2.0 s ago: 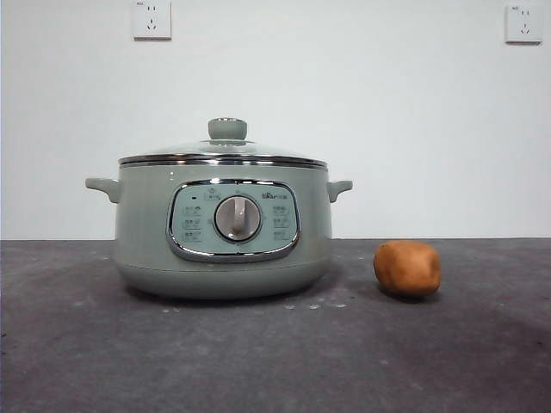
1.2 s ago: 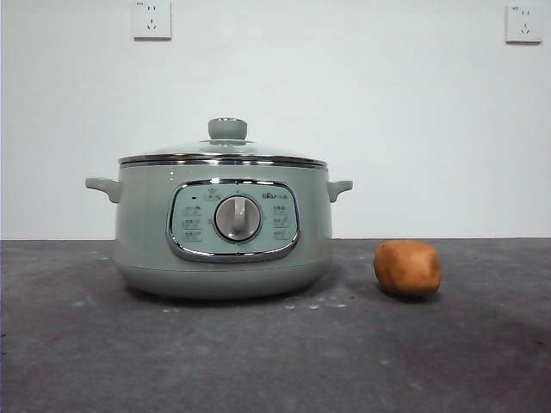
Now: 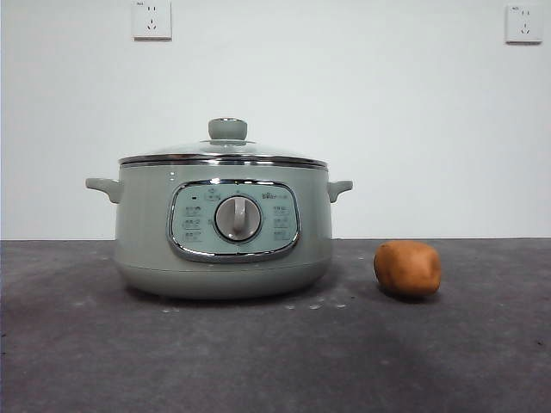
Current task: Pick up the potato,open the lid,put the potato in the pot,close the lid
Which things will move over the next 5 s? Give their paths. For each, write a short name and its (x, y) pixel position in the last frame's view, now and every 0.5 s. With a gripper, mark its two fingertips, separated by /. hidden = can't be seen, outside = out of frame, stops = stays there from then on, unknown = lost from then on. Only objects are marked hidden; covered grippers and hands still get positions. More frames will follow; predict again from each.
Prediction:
orange-brown potato: (407, 268) (407, 268) (407, 268) (407, 268) (407, 268) (408, 268) (409, 268) (418, 207) (468, 70) (511, 4) (510, 3)
left gripper: outside outside outside outside outside outside outside outside outside (162, 79)/(216, 51) (199, 130)/(253, 117)
right gripper: outside outside outside outside outside (403, 175)/(472, 197) (390, 244)/(447, 249) (395, 207)/(448, 207) (412, 114)/(469, 117) outside outside

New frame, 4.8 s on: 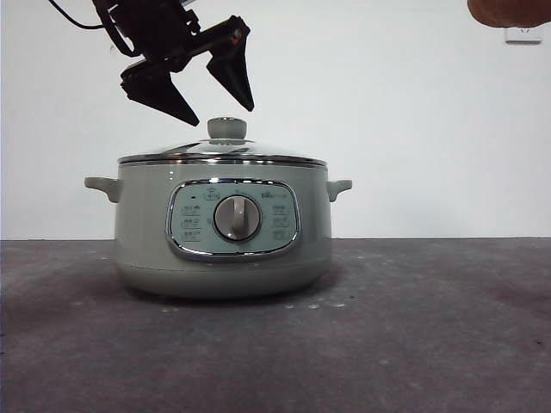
orange-brown potato: (510, 3) (510, 3) (510, 3) (510, 3) (503, 0) (359, 51) (241, 137) hidden hidden hidden hidden
glass pot lid with knob: (223, 148) (223, 148) (223, 148) (223, 148) (215, 112) hidden hidden hidden hidden (122, 19) (173, 75)
left gripper: (197, 124)/(251, 109) (203, 140)/(256, 130) (208, 138)/(250, 132) (213, 137)/(248, 132) (203, 88)/(238, 84) outside outside outside outside outside outside
right gripper: outside outside outside outside outside (304, 53)/(351, 71) (220, 134)/(263, 142) (207, 200)/(252, 203) (247, 81)/(298, 105) outside outside

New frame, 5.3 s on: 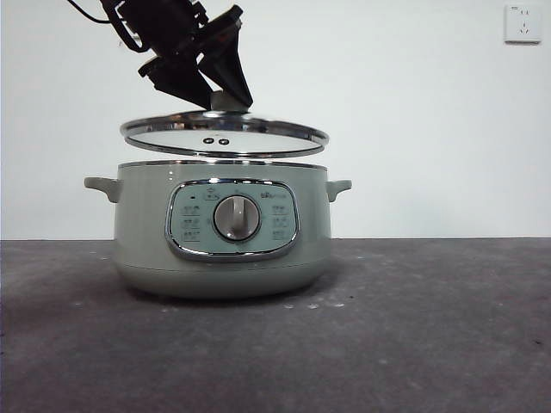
glass pot lid with knob: (225, 131) (224, 143) stops
left gripper: (214, 109)/(250, 106) (215, 129)/(249, 125) (212, 135)/(247, 132) (209, 124)/(244, 118) (201, 83)/(235, 70) outside outside outside outside outside outside

